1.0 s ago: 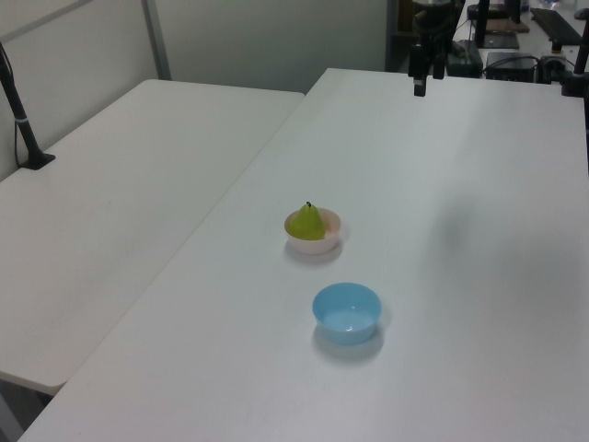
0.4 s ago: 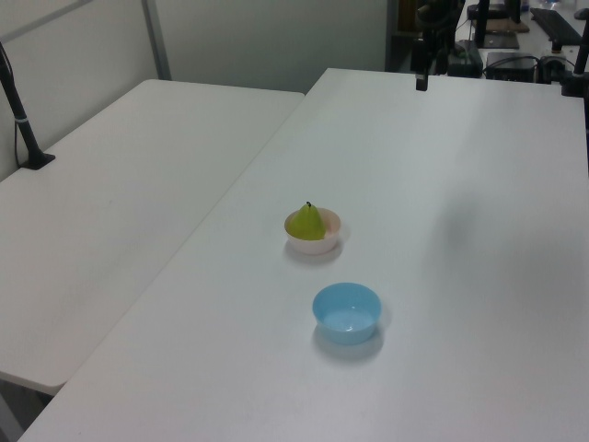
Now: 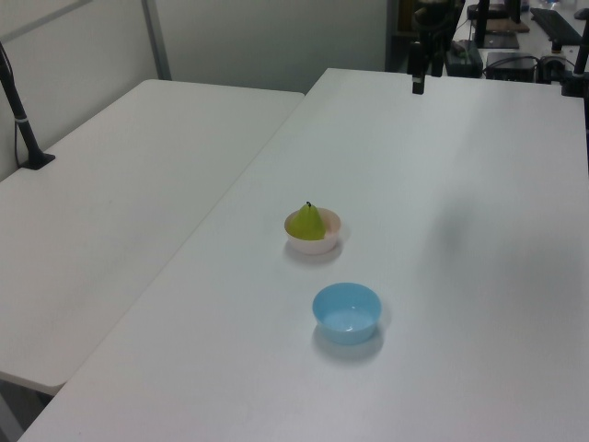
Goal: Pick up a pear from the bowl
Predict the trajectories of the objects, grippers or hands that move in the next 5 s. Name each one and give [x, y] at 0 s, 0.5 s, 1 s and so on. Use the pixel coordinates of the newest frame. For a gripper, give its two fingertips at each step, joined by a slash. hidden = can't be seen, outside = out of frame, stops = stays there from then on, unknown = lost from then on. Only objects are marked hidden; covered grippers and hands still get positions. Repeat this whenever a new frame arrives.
green pear: [306, 225] [306, 225] [306, 225] [306, 225] [308, 223] [304, 215] [301, 170] [344, 133] [383, 156] [391, 175] [396, 174]
gripper: [436, 77]/[419, 93] [376, 119]/[360, 135] [327, 181]/[310, 201] [322, 208]/[308, 230] [321, 218]/[311, 235] [317, 213]/[308, 229] [312, 171]/[302, 185] [363, 121]/[354, 133] [395, 152]/[389, 166] [401, 167]/[397, 181] [401, 150]/[393, 172]

